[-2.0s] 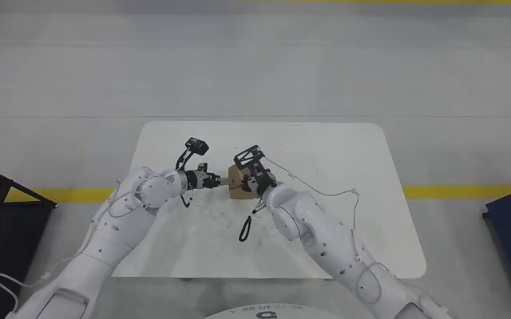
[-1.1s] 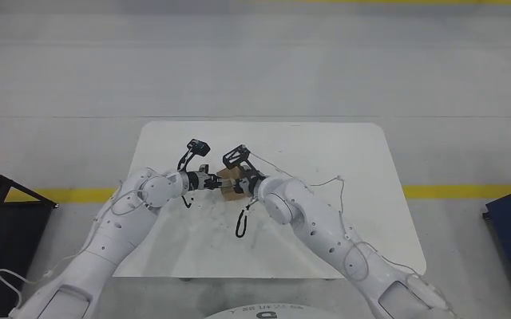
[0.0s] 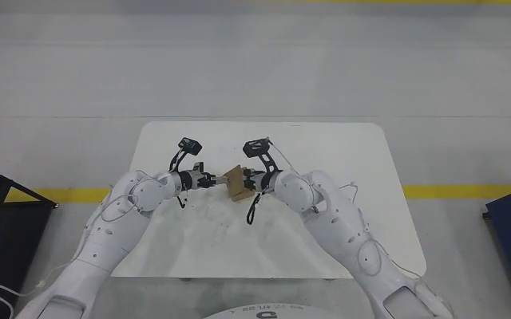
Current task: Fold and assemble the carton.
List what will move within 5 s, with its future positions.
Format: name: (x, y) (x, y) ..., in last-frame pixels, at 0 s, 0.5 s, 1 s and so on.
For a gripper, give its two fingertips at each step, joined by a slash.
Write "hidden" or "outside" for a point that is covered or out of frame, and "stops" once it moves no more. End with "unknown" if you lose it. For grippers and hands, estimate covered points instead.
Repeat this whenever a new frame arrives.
robot's left gripper: (203, 168)/(230, 180) (204, 170)/(231, 183) (203, 170)/(230, 183) (192, 164)/(222, 173) (201, 166)/(231, 175) (201, 164)/(230, 172) (201, 165)/(230, 173) stops
robot's right gripper: (242, 177)/(242, 177) (242, 178)/(242, 178) (244, 171)/(264, 167) (242, 175)/(273, 172) (242, 176)/(274, 174) (249, 170)/(280, 172) (246, 172)/(277, 174) (252, 166)/(282, 171) (246, 170)/(275, 172) stops

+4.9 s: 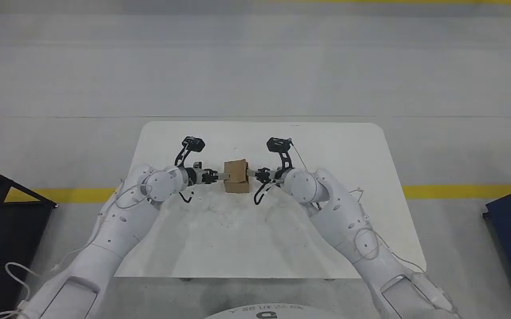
robot's left gripper: (201, 168)/(230, 176) (201, 167)/(231, 175) (202, 168)/(231, 176) (203, 168)/(232, 177) (202, 168)/(231, 177) (197, 156)/(224, 162) (166, 156)/(189, 156) (165, 155)/(189, 156) (165, 155)/(189, 156) (162, 159)/(190, 161) (181, 162)/(213, 175)
robot's right gripper: (246, 171)/(277, 173) (244, 170)/(276, 172) (242, 172)/(276, 173) (242, 166)/(271, 168) (248, 164)/(259, 165) (247, 161)/(261, 162) (240, 167)/(240, 167) (232, 166)/(232, 166) (231, 165)/(232, 165) (247, 157)/(247, 157) (247, 173)/(247, 173)

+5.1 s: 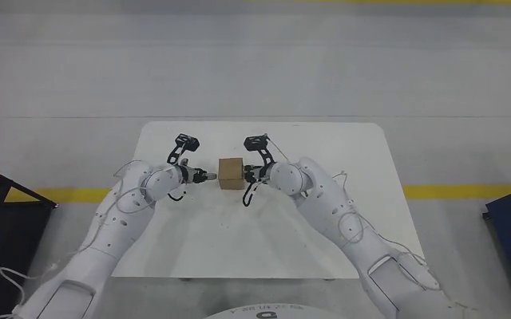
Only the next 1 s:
robot's left gripper: (186, 164)/(218, 177) (193, 159)/(225, 170) (154, 129)/(182, 132)
robot's right gripper: (243, 173)/(244, 173) (271, 163)/(272, 163) (293, 166)/(301, 163)

